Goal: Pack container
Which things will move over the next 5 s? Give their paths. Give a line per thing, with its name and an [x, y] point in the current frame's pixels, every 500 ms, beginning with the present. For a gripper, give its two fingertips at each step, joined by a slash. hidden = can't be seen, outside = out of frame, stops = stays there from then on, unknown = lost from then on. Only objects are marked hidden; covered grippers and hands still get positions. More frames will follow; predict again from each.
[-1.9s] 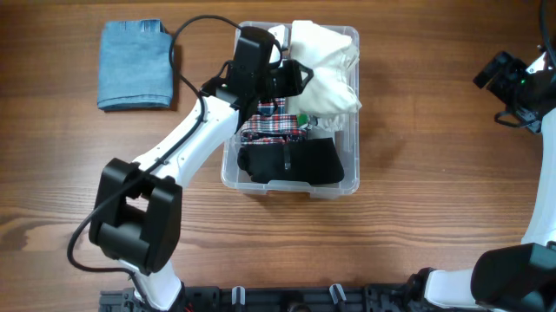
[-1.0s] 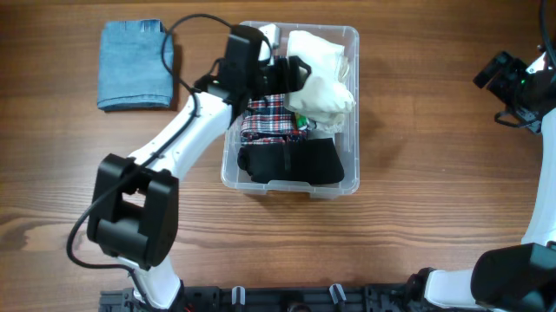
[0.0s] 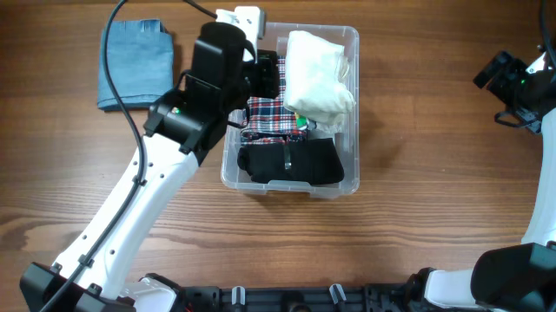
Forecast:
robot's left gripper: [275, 56]/[275, 56] [310, 70]/[310, 70] [304, 87]/[304, 87] [308, 67]/[308, 67] [305, 84]/[305, 84] [320, 93]/[320, 93] [323, 93]/[323, 93] [286, 66]/[286, 66] [288, 76]/[290, 76] [207, 40]/[255, 43] [113, 59]/[136, 53]

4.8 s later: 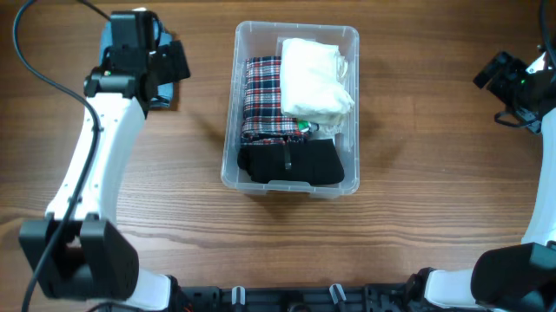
folded blue jeans: [135, 65] [135, 65] [135, 65] [135, 65] [135, 65] [135, 65] [136, 65] [139, 69] [163, 77] [178, 80] [178, 80]
robot's left gripper: [128, 65]/[175, 57] [109, 63]/[109, 63] [132, 89]/[132, 89] [151, 106]/[151, 106] [123, 43]/[123, 43] [130, 46]/[130, 46] [138, 70]/[138, 70] [144, 82]/[144, 82] [170, 87]/[170, 87] [169, 81]/[169, 81] [135, 103]/[154, 79]

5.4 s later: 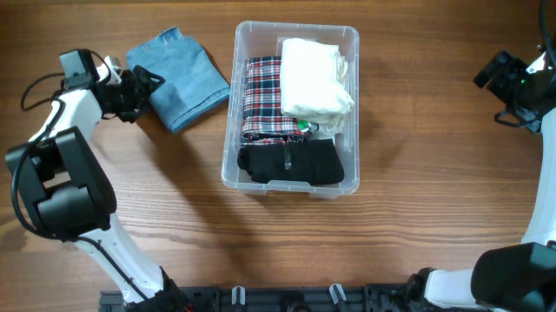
folded blue jeans: [178, 80] [178, 80] [179, 79] [182, 75] [182, 75] [156, 53] [180, 56] [239, 89] [298, 121] [287, 128] [273, 134]
robot's left gripper: [150, 102]/[165, 81] [155, 105]/[168, 84] [162, 99]/[171, 78] [173, 93]/[175, 89] [173, 91]/[174, 88] [148, 63]/[149, 60] [140, 46]/[142, 44] [252, 116]/[256, 116] [285, 126]/[289, 126] [273, 137]/[276, 137] [236, 142]/[269, 134]

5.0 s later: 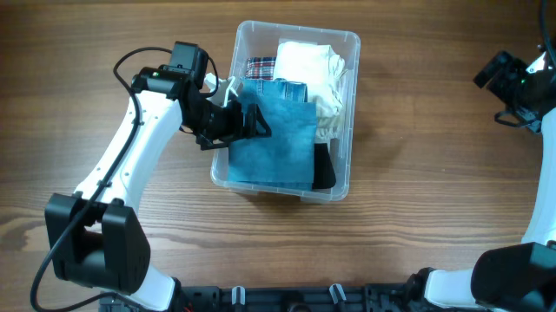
robot's left gripper: [236, 142]/[269, 134] [235, 93]/[269, 89] [270, 79]/[271, 79] [285, 99]/[285, 99] [292, 103]/[292, 103] [296, 99]/[296, 99] [294, 99]/[294, 99] [244, 69]/[244, 69] [255, 107]/[255, 107] [259, 97]/[259, 97] [291, 104]/[291, 104]

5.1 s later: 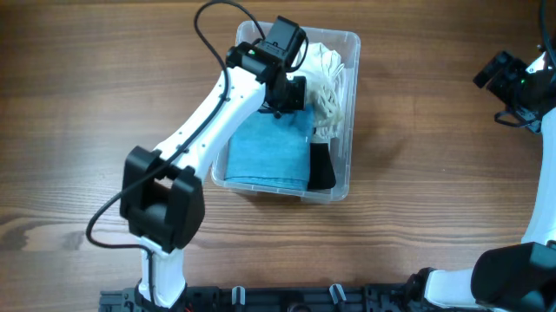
robot's left gripper: [293, 106]/[293, 106] [301, 82]/[301, 82] [315, 48]/[315, 48] [319, 61]/[319, 61] [323, 44]/[323, 44] [329, 100]/[329, 100] [324, 88]/[335, 89] [266, 44]/[321, 50] [250, 71]/[305, 78] [233, 89]/[286, 99] [206, 116]/[255, 123]

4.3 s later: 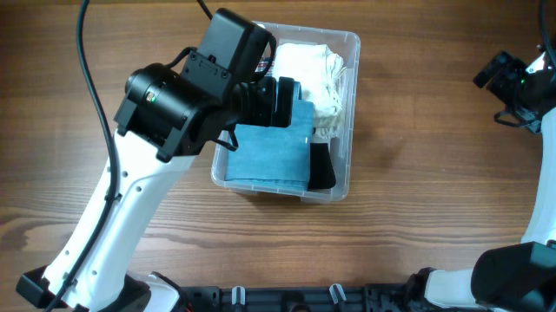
robot's left gripper: [232, 93]/[287, 100] [226, 101]/[276, 111] [186, 148]/[229, 154] [153, 157]/[198, 159] [148, 157]/[193, 161] [148, 165]/[192, 165] stops
robot's right gripper: [489, 74]/[533, 105] [489, 74]/[533, 105] [489, 74]/[533, 105] [489, 74]/[533, 105] [489, 74]/[533, 105] [489, 74]/[533, 105] [489, 74]/[533, 105] [489, 74]/[533, 105] [491, 73]/[535, 104] [483, 124]/[537, 154] [427, 147]/[483, 151]

